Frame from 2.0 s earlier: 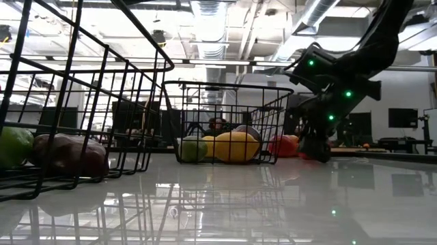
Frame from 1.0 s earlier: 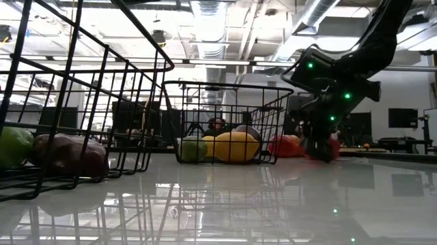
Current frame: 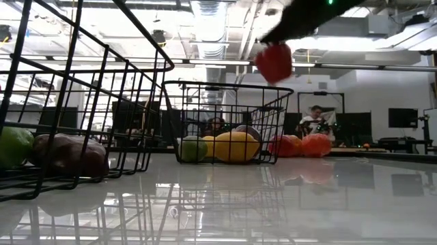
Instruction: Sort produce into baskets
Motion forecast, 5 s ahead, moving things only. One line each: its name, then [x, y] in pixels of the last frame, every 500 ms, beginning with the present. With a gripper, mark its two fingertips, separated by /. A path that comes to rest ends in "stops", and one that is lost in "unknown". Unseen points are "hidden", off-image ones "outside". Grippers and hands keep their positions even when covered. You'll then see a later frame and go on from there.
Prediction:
red bell pepper: [274, 63] [233, 8] [188, 41] [144, 74] [110, 102] [117, 106] stops
red apple: [281, 146] [281, 146] [281, 146] [281, 146] [281, 146] [281, 146] [281, 146] [281, 146] [281, 146] [287, 146] [291, 146]
robot's right gripper: [262, 44]/[264, 43] outside outside outside [174, 11]/[177, 22] [250, 56]/[255, 55] [289, 99]/[295, 98] [285, 124]/[296, 120] [273, 115]/[287, 113] [263, 139]/[275, 134] [270, 149]/[280, 141]

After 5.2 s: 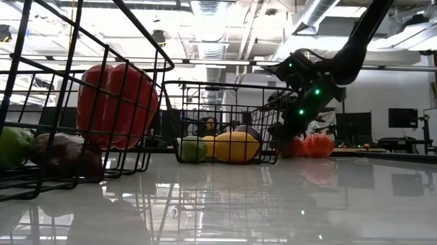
red apple: [291, 146] [286, 106] [262, 74] [257, 120] [252, 144] stops
orange pumpkin: [318, 146] [318, 146] [318, 146] [318, 146] [318, 146] [318, 146] [317, 146] [311, 146] [302, 146] stops
yellow-orange bell pepper: hidden [292, 146] [292, 146] [292, 146] [292, 146] [292, 146] [291, 146] [287, 146] [281, 146] stops
large yellow lemon: [236, 147] [236, 147] [236, 147] [236, 147] [223, 146] stops
robot's right gripper: [269, 146]/[279, 139] [274, 90]/[286, 90] [247, 26]/[252, 40] [236, 48]/[247, 60] [268, 73]/[285, 74] [296, 119]/[315, 116] [300, 143]/[319, 139] [300, 144]/[316, 140] [291, 139]/[300, 138] [288, 130]/[300, 127] [298, 150]/[314, 143]

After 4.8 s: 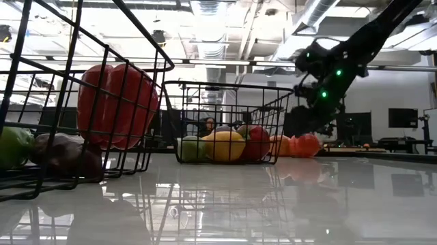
orange pumpkin: [305, 146] [298, 146] [286, 145] [275, 145] [277, 146] [281, 146] [284, 146] [291, 133] [269, 64] [198, 10] [121, 12]
robot's right gripper: [294, 136]/[310, 130] [297, 161]/[311, 153] [285, 155]/[293, 146] [282, 148]/[285, 134] [271, 132]/[278, 123] [263, 132]/[271, 129] [276, 149]/[284, 145] [279, 146]/[285, 141] [264, 66]/[272, 71] outside outside

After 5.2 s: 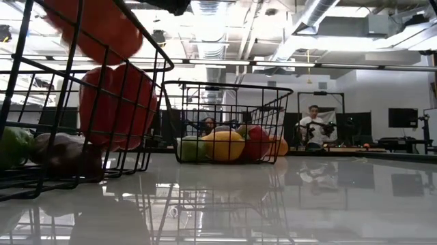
orange pumpkin: [92, 20] [10, 119] [31, 135] stops
yellow-orange bell pepper: [277, 146] [277, 146] [277, 146] [279, 136] [282, 125] [274, 98] hidden [124, 20] [71, 72] [40, 103] [40, 103]
robot's right gripper: outside [223, 24]/[232, 27] [277, 107]/[289, 105] [266, 134]/[274, 131] [269, 150]/[273, 145] [268, 106]/[274, 101] outside outside/[125, 17] [197, 31]/[200, 35] [266, 101]/[275, 100] [254, 131]/[262, 134]

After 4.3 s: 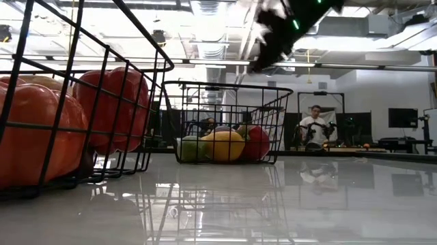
red apple: [252, 144] [250, 143] [248, 143] [246, 143] stops
small yellow lemon: hidden hidden hidden hidden hidden hidden hidden hidden [227, 80] [192, 133] [179, 144]
black wire basket: [227, 122] [225, 122] [223, 122] [221, 122] stops
robot's left gripper: outside outside outside outside outside outside outside outside outside outside [114, 14]/[107, 1]
robot's right gripper: [245, 69]/[253, 69] [268, 126]/[277, 128] [240, 131]/[243, 136] [231, 133]/[232, 136] [232, 142]/[234, 143] [242, 152]/[246, 151] [254, 153]/[258, 150] [237, 76]/[241, 81] [220, 57]/[222, 67] [236, 60]/[238, 71] [282, 54]/[281, 70]

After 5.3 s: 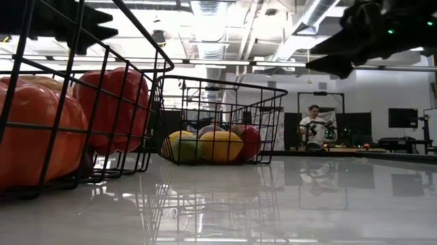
robot's left gripper: [117, 29]/[112, 18] [123, 49]/[119, 39] [125, 52]/[121, 42] [125, 53]/[121, 43] [126, 73]/[122, 65] [124, 83]/[125, 75] [116, 76]/[124, 73] [115, 86]/[122, 86] stops
robot's right gripper: [307, 50]/[303, 66] [329, 53]/[327, 67] [338, 55]/[335, 70] [338, 56]/[336, 71] [339, 71]/[335, 84] stops

